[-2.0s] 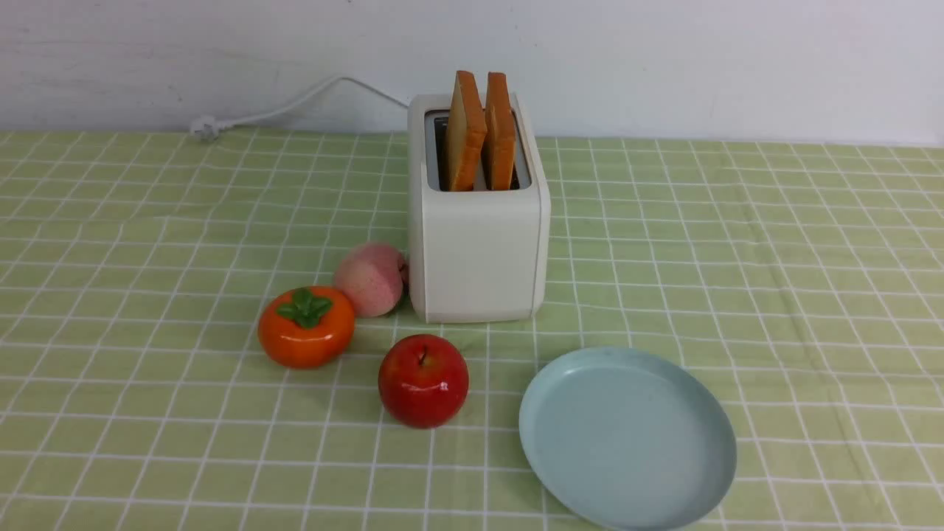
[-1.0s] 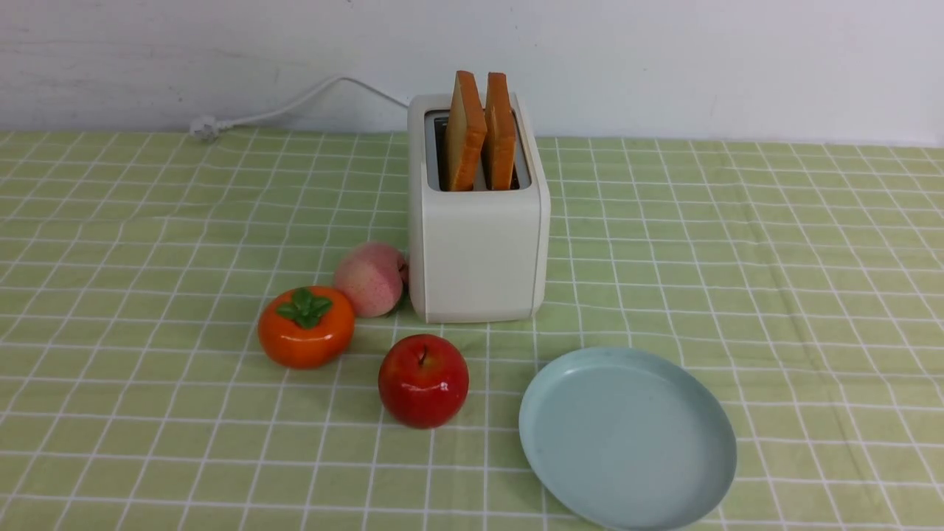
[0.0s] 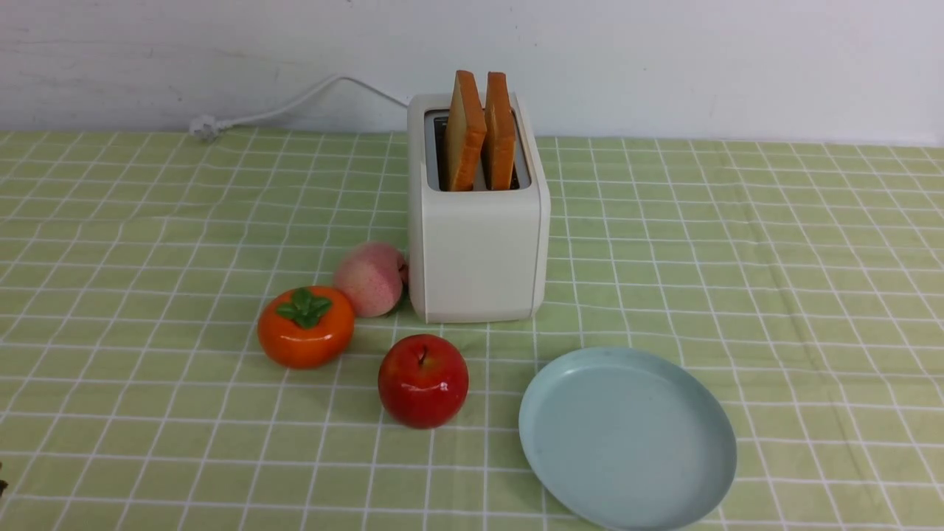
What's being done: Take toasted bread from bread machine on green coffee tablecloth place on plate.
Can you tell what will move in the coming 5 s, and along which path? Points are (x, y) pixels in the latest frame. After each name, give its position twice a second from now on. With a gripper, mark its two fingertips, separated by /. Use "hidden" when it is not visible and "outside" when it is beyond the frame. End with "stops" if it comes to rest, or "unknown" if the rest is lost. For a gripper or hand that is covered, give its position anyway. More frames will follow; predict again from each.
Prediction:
robot's left gripper: outside outside (97, 241)/(97, 241) (305, 206)/(305, 206) (434, 145)/(446, 148) (446, 135)/(486, 142) (450, 148)/(488, 157) (460, 134)/(492, 141) (447, 133)/(478, 138) (450, 117)/(479, 119) (457, 120)/(471, 121)
robot's right gripper: outside outside outside outside (932, 269)/(936, 266) outside outside outside stops

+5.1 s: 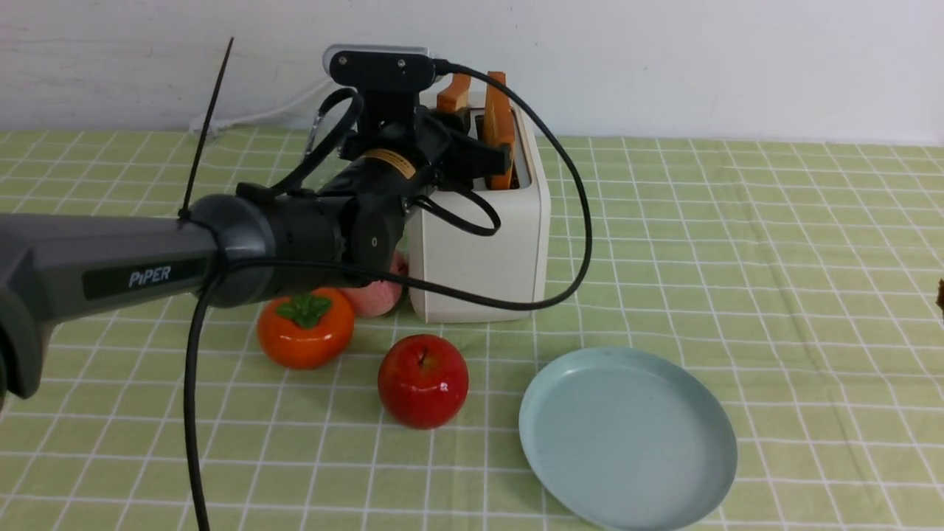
toasted bread slice: (450, 130) (423, 32) (465, 77) (621, 329) (650, 402) (635, 418) (611, 427) (592, 434) stops
robot's left gripper: (457, 120)/(471, 121) outside (451, 3)/(470, 6) (623, 296)/(638, 297) (633, 345)/(647, 343) (626, 366)/(643, 367) (581, 350)/(639, 360) (573, 272)/(609, 287) (523, 154)/(523, 154) (171, 306)/(171, 306) (113, 413)/(113, 413)
robot's right gripper: outside outside outside outside outside outside outside outside outside (766, 289)/(768, 287) (536, 149)/(551, 143)

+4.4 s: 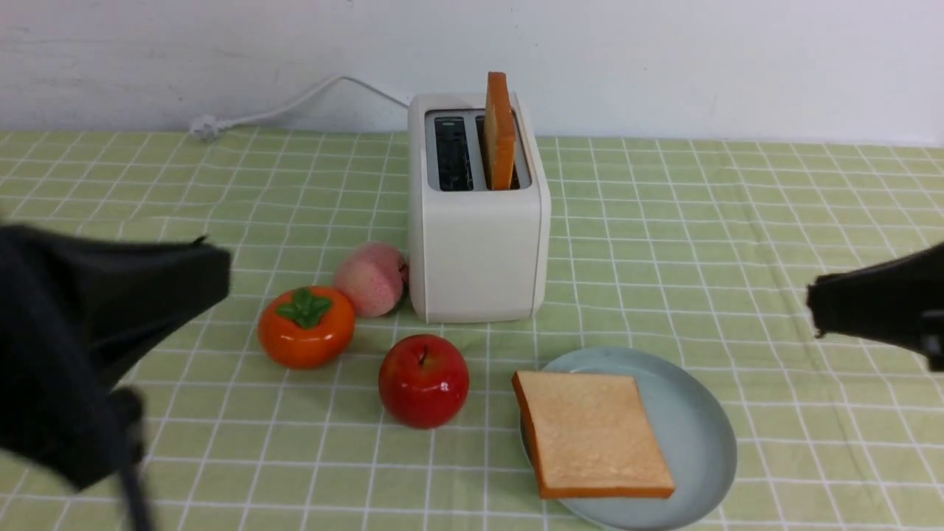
toasted bread slice: (592, 434) (592, 434) (592, 434) (592, 434) (592, 434) (592, 434) (592, 434) (592, 434) (582, 433) (566, 433) (553, 432)
toasted bread slice: (500, 134) (500, 134) (500, 134) (495, 134) (493, 123) (580, 160) (726, 235) (680, 327) (612, 379) (614, 399) (614, 417)
light blue plate: (627, 438) (627, 438) (627, 438) (627, 438) (627, 438) (627, 438) (627, 438) (627, 438) (618, 434) (602, 426) (590, 420)
robot's left gripper: (223, 270)/(223, 270) (113, 418)/(113, 418) (114, 408)/(114, 408) (114, 409)/(114, 409) (114, 409)/(114, 409) (114, 407)/(114, 408) (116, 418)/(116, 419) (117, 423)/(118, 424) stops
robot's right gripper: (815, 304)/(817, 302) (552, 168)/(561, 165) (453, 123)/(513, 106) (476, 124)/(500, 118) (485, 116)/(494, 114) outside (699, 57)/(709, 51) (697, 260)/(703, 260) (604, 316)/(609, 318) (618, 327)/(627, 328) (646, 334)/(673, 334)

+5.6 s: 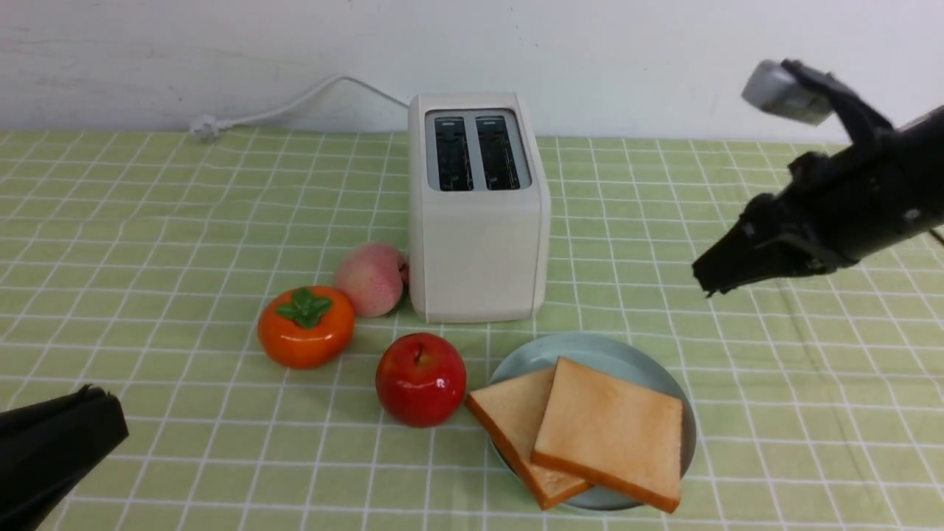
robot's left gripper: (112, 411)/(115, 413) (51, 396)/(51, 396) outside outside outside outside outside outside outside outside outside
robot's right gripper: (699, 276)/(711, 275) outside outside outside outside outside stops

